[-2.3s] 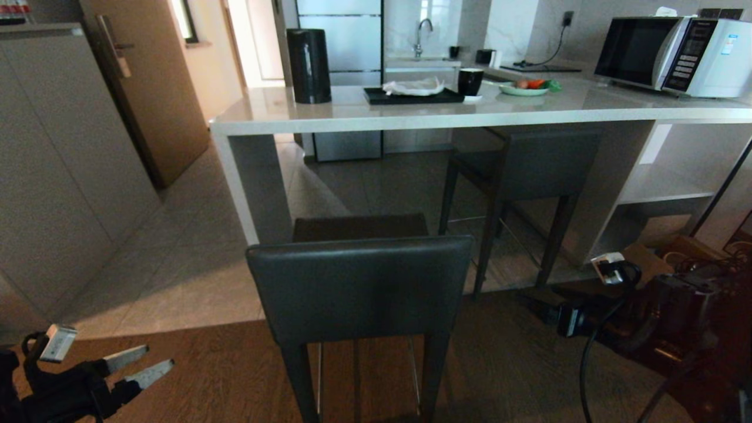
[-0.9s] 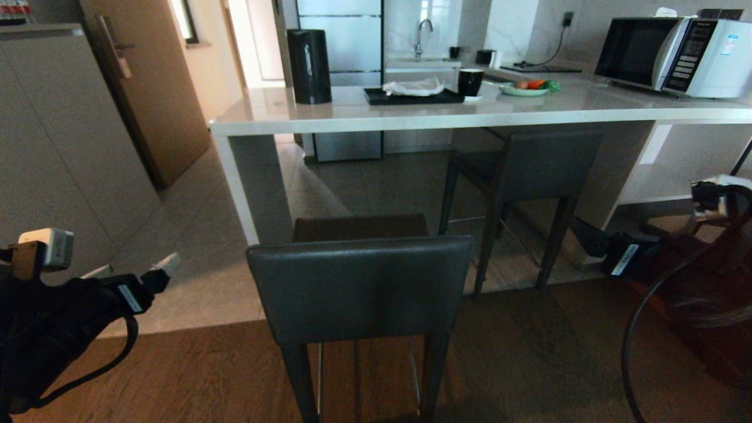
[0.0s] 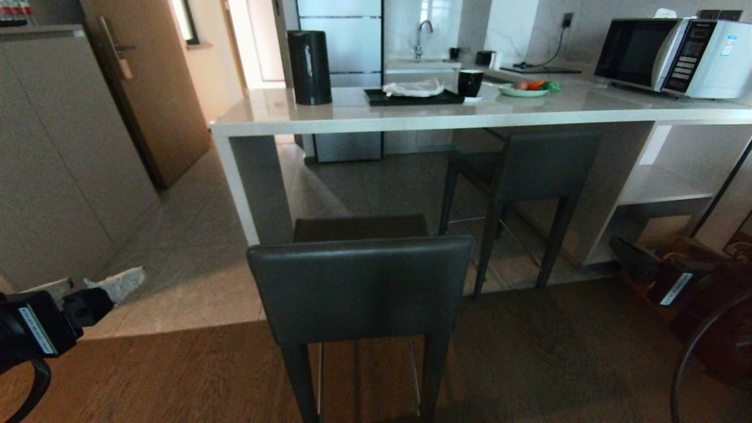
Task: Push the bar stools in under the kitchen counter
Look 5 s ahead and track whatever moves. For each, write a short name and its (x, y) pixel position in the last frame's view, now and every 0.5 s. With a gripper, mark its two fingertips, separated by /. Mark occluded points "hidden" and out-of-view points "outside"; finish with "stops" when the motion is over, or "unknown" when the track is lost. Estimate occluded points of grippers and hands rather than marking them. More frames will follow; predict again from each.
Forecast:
dark leather bar stool: (522, 190) (522, 190) (529, 198) (533, 203) stops
robot's left gripper: (78, 272)/(150, 263) (82, 263)/(153, 254) (85, 268)/(156, 259) (81, 265)/(152, 257) (68, 268)/(141, 261) outside/(56, 299) outside outside outside outside outside
robot's right gripper: (611, 233)/(687, 241) (610, 237)/(685, 246) (609, 237)/(684, 246) (609, 238)/(685, 246) (616, 235)/(692, 244) (651, 227)/(732, 238) (710, 241)/outside outside outside outside outside

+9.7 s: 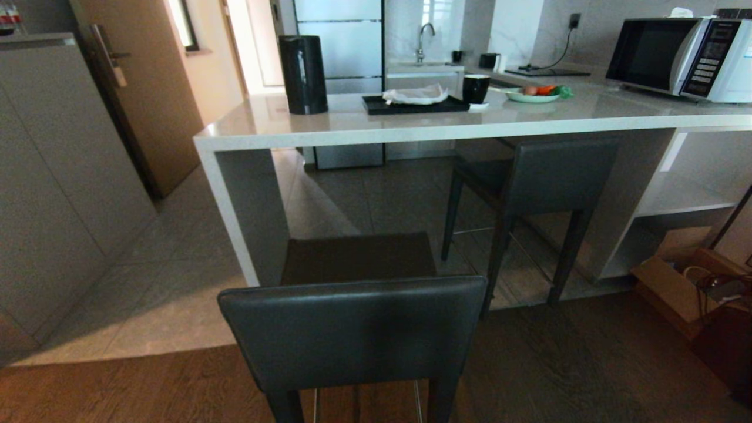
dark leather bar stool: (533, 203) (533, 203) (533, 203) (533, 203) (533, 203) (533, 203) (524, 204) (509, 205) (492, 206) (481, 206) (481, 211)

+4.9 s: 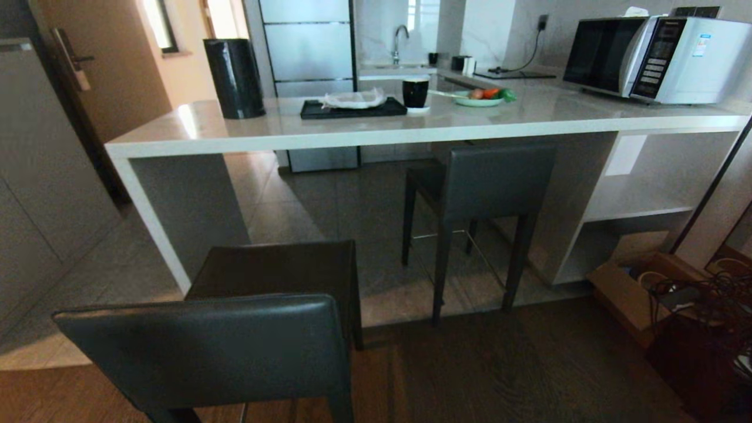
dark leather bar stool: (482, 210) (477, 212) (473, 214) (462, 216) (436, 217) (410, 218) (387, 218) (369, 220) (367, 229) (367, 246) (368, 266)

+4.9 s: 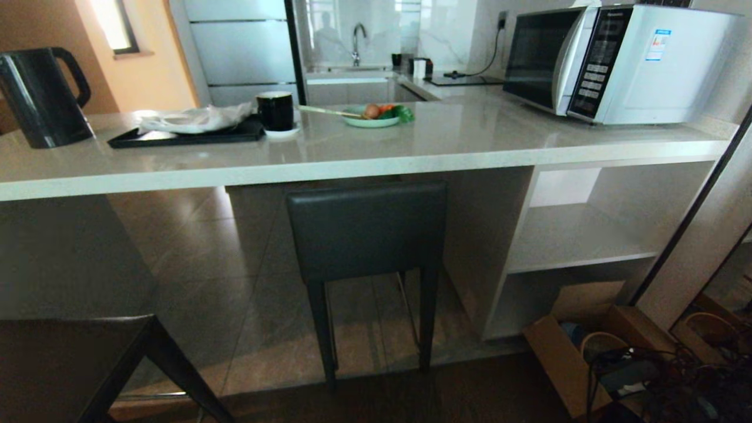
dark leather bar stool: (368, 262) (369, 288) (370, 320) (370, 351) (371, 365) (368, 343) (365, 331) (361, 329) (351, 327) (332, 326) (328, 325)

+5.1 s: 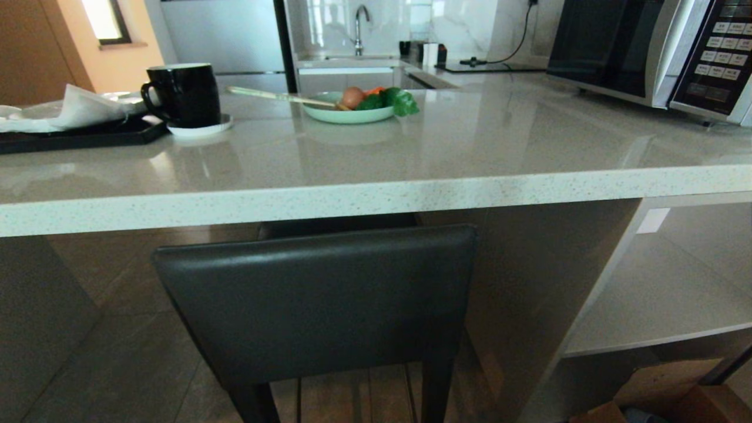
robot's left gripper: outside outside outside outside outside outside (136, 368)/outside (143, 335)/(179, 375) (156, 360)/(189, 402) (119, 331)/(139, 370) (156, 307)/(159, 353)
robot's right gripper: outside outside outside outside outside outside (646, 413)/(644, 343) (603, 408)/(578, 333) (510, 387)/(500, 323) (484, 388)/(480, 329) (463, 335)/(463, 295)

